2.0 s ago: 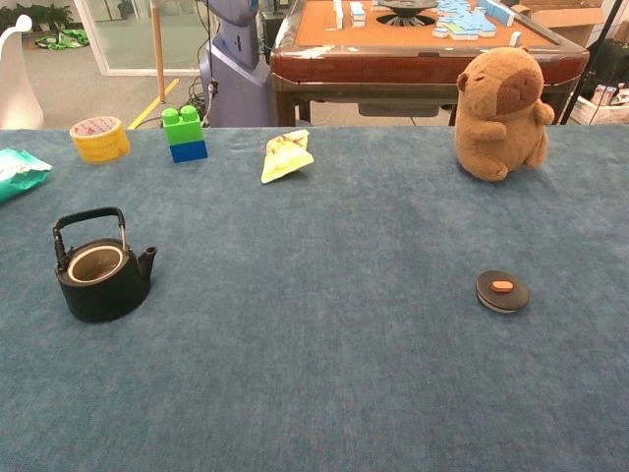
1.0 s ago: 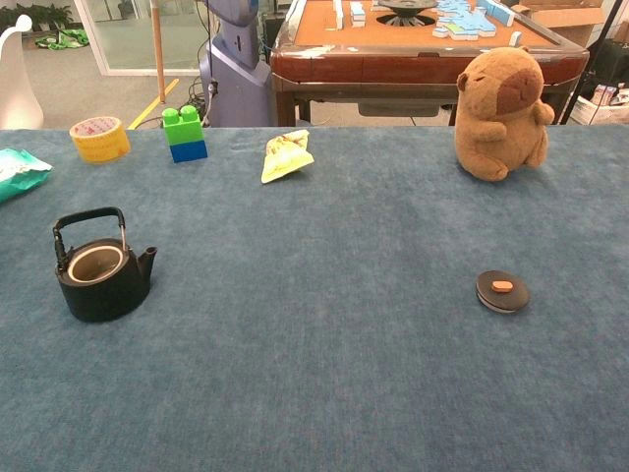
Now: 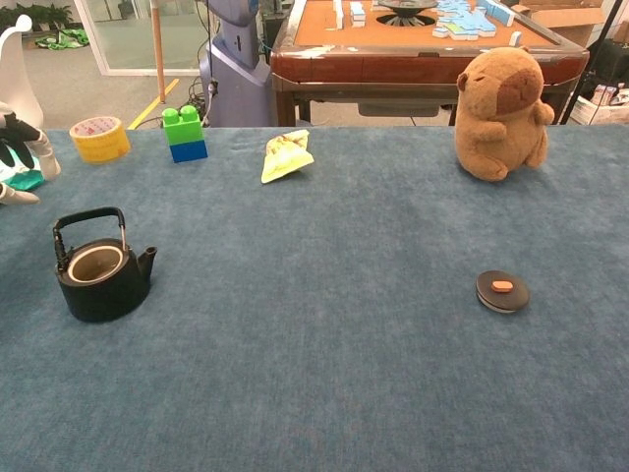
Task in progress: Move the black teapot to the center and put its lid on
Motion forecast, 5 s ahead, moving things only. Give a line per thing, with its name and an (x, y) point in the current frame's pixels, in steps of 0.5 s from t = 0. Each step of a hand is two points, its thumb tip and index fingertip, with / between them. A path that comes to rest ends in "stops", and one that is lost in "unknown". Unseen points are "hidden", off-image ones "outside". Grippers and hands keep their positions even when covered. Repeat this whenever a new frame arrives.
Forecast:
black teapot: (103, 270) (103, 270) (103, 270) (100, 268) (103, 270) (103, 269) (113, 226) (152, 203) (215, 197) (258, 203) (283, 220)
left robot hand: (37, 200)/(52, 179) (63, 213)/(74, 193) (73, 222)/(81, 204) (80, 227)/(81, 215) (87, 229)/(89, 215) (88, 222)/(92, 212) (103, 183)/(113, 175) (141, 143)/(151, 137) (198, 129)/(208, 123) (257, 144)/(265, 137) (295, 166)/(298, 158)

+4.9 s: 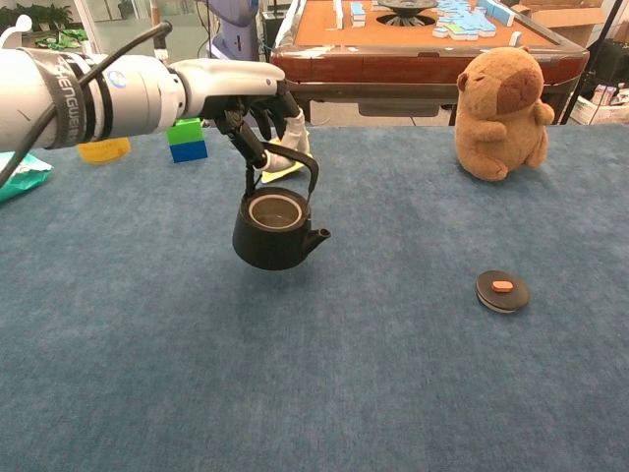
black teapot: (277, 217) (310, 236) (308, 246) stops
left robot hand: (292, 163)/(295, 156) (312, 182)/(315, 172) (321, 197)/(321, 189) (322, 201)/(319, 188) (317, 194)/(317, 161) (265, 158)/(274, 107) (150, 136)/(169, 66) outside outside outside outside
right robot hand: outside outside outside outside outside outside outside outside (576, 264)/(523, 206) (562, 281)/(514, 228) (539, 302)/(494, 256)

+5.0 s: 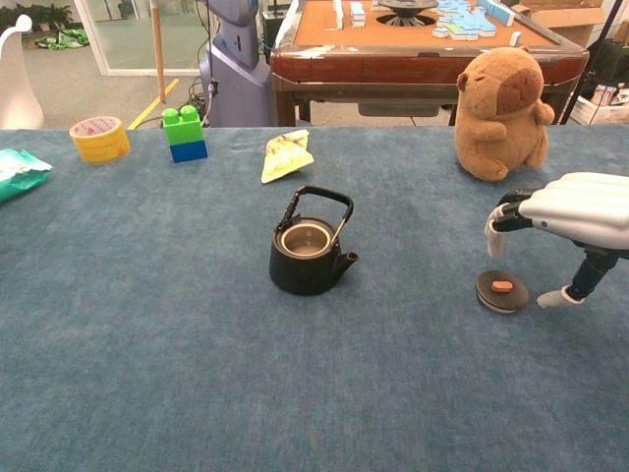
round black lid with orange knob: (502, 291) (502, 291) (502, 291) (502, 291) (498, 287) (488, 268) (441, 218) (382, 187) (332, 193) (310, 208) (306, 226)
right robot hand: (539, 302)/(494, 256) (530, 309)/(486, 265) (523, 312)/(482, 269) (521, 315)/(474, 270) (514, 309)/(472, 271) (500, 290)/(462, 253) (453, 238)/(415, 204) (396, 205)/(357, 174) (345, 210)/(309, 182) (322, 226)/(288, 198) (320, 240)/(281, 212)

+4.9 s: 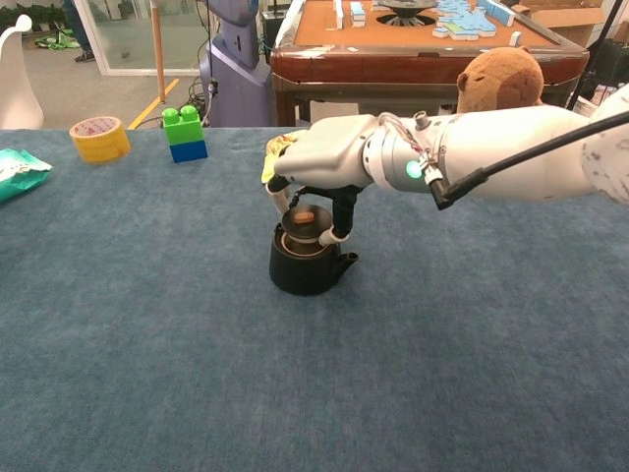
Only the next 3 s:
round black lid with orange knob: (307, 223) (306, 236) stops
right robot hand: (320, 240)/(285, 213) (318, 241)/(267, 206) (316, 211)/(258, 169) (404, 151)/(349, 92) (612, 123)/(559, 42) outside outside

